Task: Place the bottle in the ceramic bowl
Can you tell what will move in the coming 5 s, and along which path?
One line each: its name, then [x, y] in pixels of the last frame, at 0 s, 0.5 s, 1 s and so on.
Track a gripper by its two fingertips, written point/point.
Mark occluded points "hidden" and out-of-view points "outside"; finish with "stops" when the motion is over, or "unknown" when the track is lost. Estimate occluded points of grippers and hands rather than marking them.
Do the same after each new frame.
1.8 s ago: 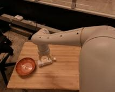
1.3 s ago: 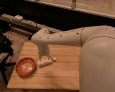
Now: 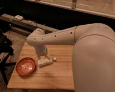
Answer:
robot's right gripper: [40, 60]/[51, 60] [41, 60]/[52, 59] [42, 59]/[52, 60] [42, 58]/[53, 59] [41, 59]/[51, 56] [41, 60]/[50, 55] [40, 62]/[49, 56] [40, 62]/[49, 56] [39, 63]/[47, 56] [39, 64]/[45, 55] [37, 64]/[42, 54]

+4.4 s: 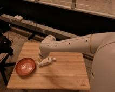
clear plastic bottle with white label: [46, 62] [46, 62] [46, 62] [46, 62] [46, 62] [46, 62] [46, 62] [47, 61] [49, 59] [49, 57] hidden
robot's right gripper: [39, 63]/[46, 56] [37, 64]/[43, 55] [38, 64]/[41, 54] [38, 64]/[40, 55] [37, 66]/[39, 57] [38, 67]/[39, 58] [39, 68]/[40, 59] [40, 66]/[41, 61] [43, 60]/[43, 60] [42, 57]/[42, 56] [34, 56]/[34, 55]

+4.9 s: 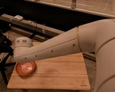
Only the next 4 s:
clear plastic bottle with white label: hidden hidden hidden hidden [19, 57] [19, 59] [17, 62] [19, 63] [21, 64]
robot's right gripper: [35, 56]/[35, 55] [24, 56]/[24, 55] [18, 56]/[18, 55] [11, 59]/[11, 58] [8, 61]/[8, 60] [8, 64]/[8, 63] [7, 69]/[6, 68] [10, 72]/[8, 67] [13, 74]/[11, 64]

